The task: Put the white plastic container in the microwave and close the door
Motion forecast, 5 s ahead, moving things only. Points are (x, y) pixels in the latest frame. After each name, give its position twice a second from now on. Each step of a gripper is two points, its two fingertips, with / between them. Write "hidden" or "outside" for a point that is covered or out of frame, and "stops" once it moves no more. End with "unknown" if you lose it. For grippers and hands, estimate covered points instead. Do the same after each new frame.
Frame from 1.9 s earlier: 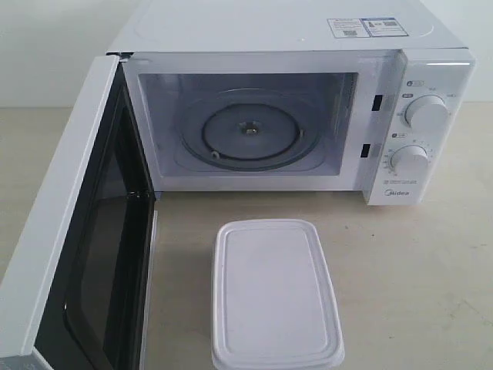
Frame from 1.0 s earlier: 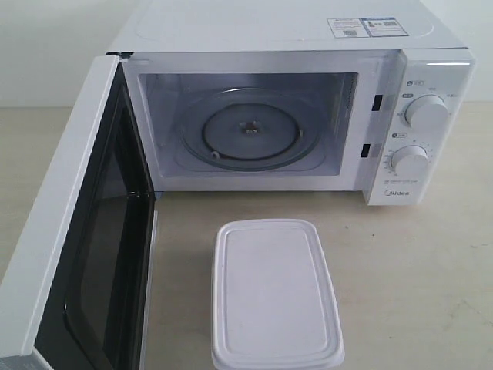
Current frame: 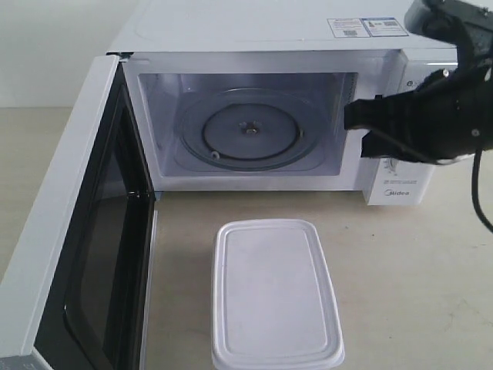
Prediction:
white plastic container: (275, 295) (275, 295) (275, 295) (275, 295) (271, 296) (260, 278) (261, 222) (282, 183) (295, 187) (290, 184) (257, 172)
robot's right gripper: (366, 146)/(366, 146) (317, 253)/(317, 253) (337, 256)/(337, 256) (318, 266)/(339, 282) (308, 280)/(321, 288) (311, 215)/(313, 217) (315, 209)/(317, 210) (347, 172)/(349, 174) (382, 195)/(384, 197) (346, 192)/(348, 194) (307, 191)/(308, 193)

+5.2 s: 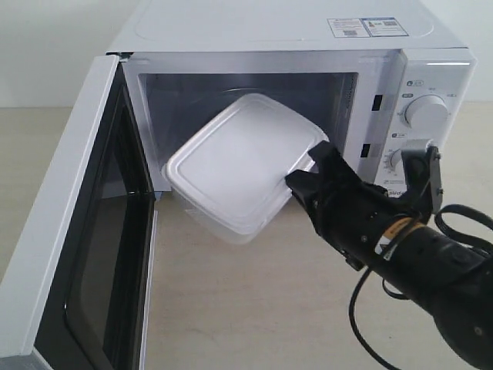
white plastic container: (244, 166) (246, 134) (253, 129) (256, 125) (259, 125) (260, 122) (261, 117) stops
robot's right gripper: (291, 178)/(292, 180) (286, 135)/(286, 138) (286, 139)/(286, 141) (282, 115)/(285, 127) (258, 117)/(267, 136) (255, 166)/(255, 166) (238, 144)/(238, 144) (251, 152)/(251, 152) (337, 285)/(337, 285) (390, 310)/(390, 310) (395, 316)/(395, 316)

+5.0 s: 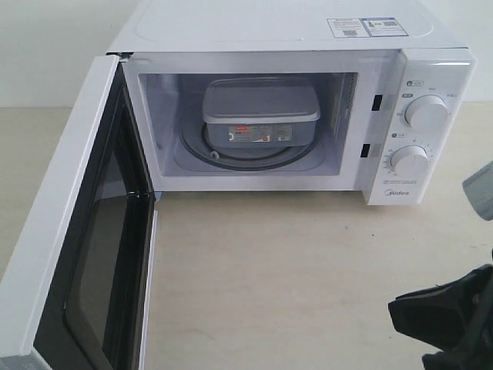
robot's right gripper: (395, 316)/(395, 316) (407, 261)/(407, 261) outside outside outside outside stops

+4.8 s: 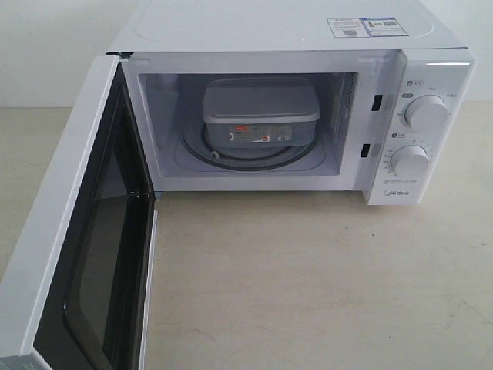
white microwave door: (88, 231) (88, 231) (126, 231) (217, 212) (237, 187) (256, 162) (262, 153) (260, 156) (260, 156) (260, 156) (259, 151)
robot's left gripper: outside (32, 209)/(34, 209) (83, 207)/(85, 208) (177, 185)/(179, 185) (206, 104)/(209, 104) (210, 107)/(212, 107) (195, 74)/(197, 74) outside outside stops
robot's right gripper: outside outside outside outside outside outside outside outside (462, 122)/(462, 122) (430, 97)/(430, 97) (409, 122)/(409, 122)

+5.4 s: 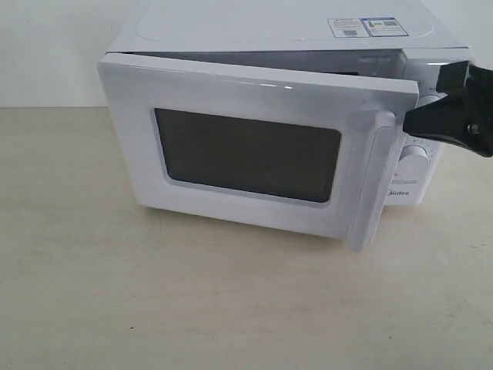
white microwave door: (259, 147) (257, 139) (254, 133) stops
robot's right gripper: (409, 119)/(409, 119) (405, 97)/(405, 97) (395, 92)/(395, 92) (392, 58)/(392, 58) outside outside stops

